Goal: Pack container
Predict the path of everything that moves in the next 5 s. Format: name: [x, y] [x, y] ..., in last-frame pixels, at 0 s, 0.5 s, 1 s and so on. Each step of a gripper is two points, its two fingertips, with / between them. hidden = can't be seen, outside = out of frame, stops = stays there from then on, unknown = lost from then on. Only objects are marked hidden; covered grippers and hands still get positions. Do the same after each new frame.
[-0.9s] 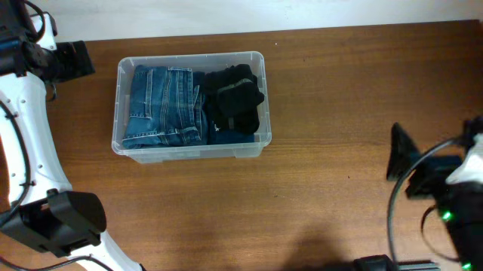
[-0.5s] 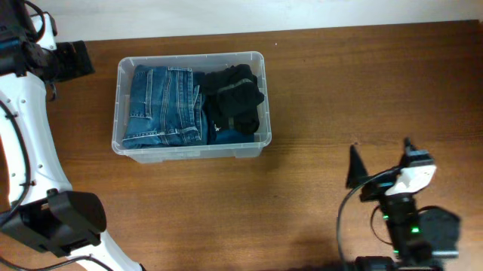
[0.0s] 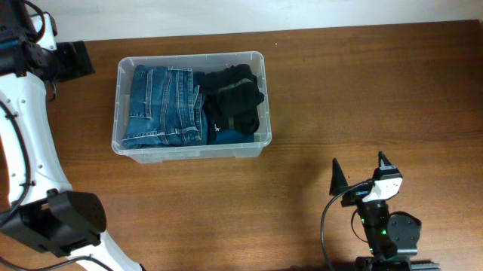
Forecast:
left gripper: [54, 18]/[92, 59] [54, 18]/[92, 59] [54, 18]/[92, 59] [58, 16]/[95, 57] [109, 11]/[138, 50] [140, 45]/[165, 86] [126, 94]/[161, 118] [113, 142]/[158, 150] [109, 165]/[158, 166] [113, 169]/[160, 172] [115, 171]/[162, 174]

